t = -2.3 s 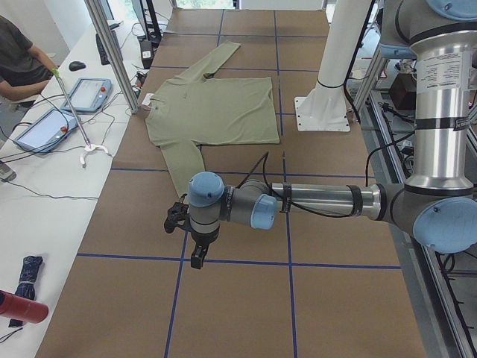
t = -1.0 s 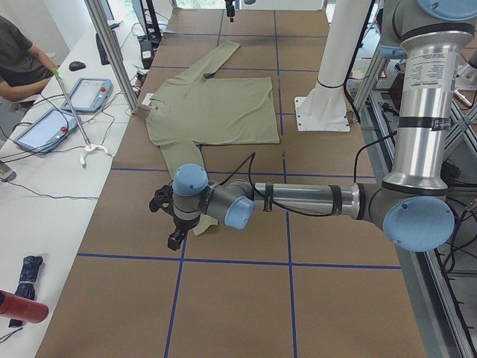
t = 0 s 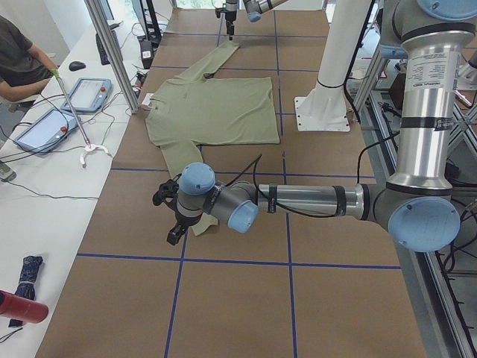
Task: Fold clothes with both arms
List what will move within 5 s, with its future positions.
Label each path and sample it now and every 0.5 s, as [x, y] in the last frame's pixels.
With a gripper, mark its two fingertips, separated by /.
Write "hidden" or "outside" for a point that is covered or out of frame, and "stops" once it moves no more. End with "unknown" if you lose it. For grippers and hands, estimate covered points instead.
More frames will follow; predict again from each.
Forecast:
robot's right gripper: [231, 42]/[229, 36] [233, 44]/[230, 39] [235, 46]/[232, 40] [236, 47]/[233, 42] [235, 48]/[233, 43] [234, 46]/[232, 43] [232, 45]/[232, 44] [230, 42]/[230, 42] [213, 48]/[213, 48] [197, 61]/[197, 61] [192, 88]/[192, 88]

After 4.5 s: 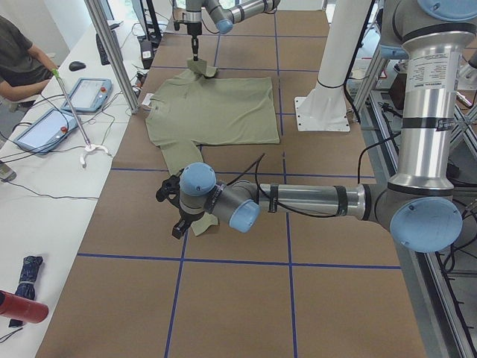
robot's left gripper: [181, 233]/[197, 213] [181, 234]/[197, 213] [182, 234]/[198, 214] [182, 234]/[198, 214] [182, 235]/[197, 214] [184, 231]/[195, 209] [197, 225]/[200, 204] [207, 229]/[204, 209] [209, 233]/[205, 213] stops
robot's right gripper: [196, 62]/[196, 62] [193, 89]/[193, 89] [200, 114]/[200, 114] [204, 120]/[204, 120] [208, 127]/[207, 122] [205, 115]/[205, 107] [200, 90]/[202, 81] [205, 66]/[205, 58] [205, 57]/[205, 49] stops

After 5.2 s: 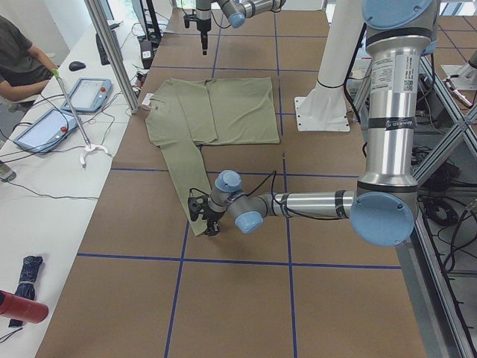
olive green long-sleeve shirt: [205, 126] [205, 126] [205, 125] [205, 124] [205, 121] [206, 117] [208, 115] [210, 113] stops
robot's left gripper: [207, 234]/[204, 219] [205, 226]/[205, 226] [205, 220]/[205, 219] [202, 195]/[201, 194] [191, 152]/[191, 152] [182, 107]/[182, 107] [195, 75]/[195, 74] [205, 69]/[205, 69] [210, 71]/[210, 71] [217, 73]/[215, 69] [217, 85]/[210, 71]
robot's right gripper: [205, 56]/[204, 48] [205, 56]/[204, 48] [205, 54]/[204, 46] [210, 48]/[210, 41] [218, 46]/[217, 39] [223, 45]/[223, 37] stops

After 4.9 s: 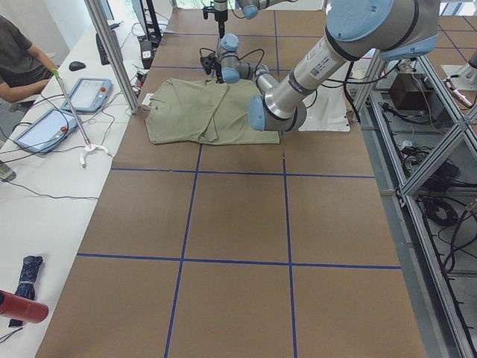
robot's left gripper: [217, 83]/[210, 68] [221, 102]/[217, 87] [232, 114]/[231, 97] [237, 112]/[235, 95] [237, 112]/[236, 95] [238, 111]/[236, 94] [238, 111]/[236, 94] [238, 111]/[236, 94] [238, 113]/[236, 96] [251, 132]/[248, 116] [276, 141]/[271, 128]
robot's right gripper: [223, 45]/[222, 37] [228, 54]/[228, 47] [251, 72]/[251, 65] [263, 80]/[263, 73] [266, 82]/[266, 75] [267, 82]/[266, 77] [268, 83]/[267, 78] [268, 82]/[268, 80] stops

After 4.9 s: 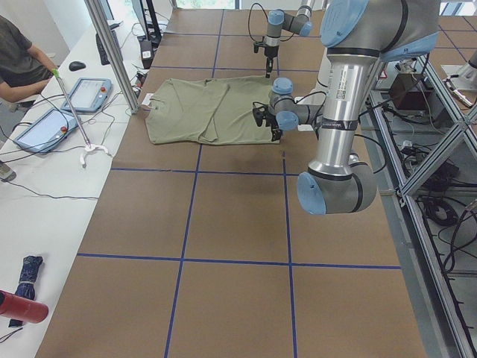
olive green long-sleeve shirt: [211, 112] [211, 112] [211, 112] [211, 112] [211, 111] [211, 111] [211, 110] [218, 110] [223, 111] stops
robot's left gripper: [273, 141]/[268, 127] [281, 144]/[275, 132] [279, 147]/[274, 136] [278, 147]/[273, 138] [277, 144]/[274, 138] [276, 139]/[275, 139] [272, 137]/[272, 137] [280, 131]/[280, 130] [300, 123]/[299, 123] [310, 121]/[310, 121] [289, 118]/[288, 117]
robot's right gripper: [267, 79]/[267, 79] [267, 78]/[267, 78] [267, 78]/[267, 78] [266, 78]/[266, 77] [265, 77]/[265, 77] [265, 77]/[265, 77] [265, 76]/[265, 76] [269, 72]/[269, 71] [275, 66]/[275, 66] [286, 57]/[286, 57] [272, 60]/[272, 60]

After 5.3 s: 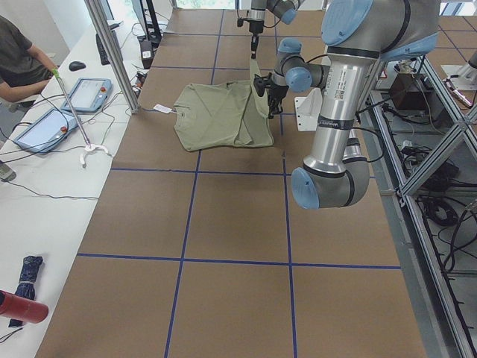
olive green long-sleeve shirt: [224, 114] [220, 115] [215, 115] [213, 116] stops
robot's left gripper: [270, 118]/[270, 118] [240, 120]/[240, 119] [210, 129]/[210, 129] [198, 143]/[198, 142] [190, 148]/[190, 147] [185, 149]/[185, 149] [185, 148]/[185, 148] [185, 148]/[184, 148] [186, 149]/[184, 140] [188, 140]/[185, 127] [191, 134]/[188, 121]
robot's right gripper: [254, 60]/[254, 59] [220, 60]/[221, 60] [200, 68]/[201, 67] [195, 77]/[195, 77] [192, 79]/[192, 79] [188, 79]/[189, 78] [187, 78]/[188, 78] [187, 79]/[188, 78] [187, 80]/[192, 75] [206, 79]/[211, 74] [225, 80]/[228, 74]

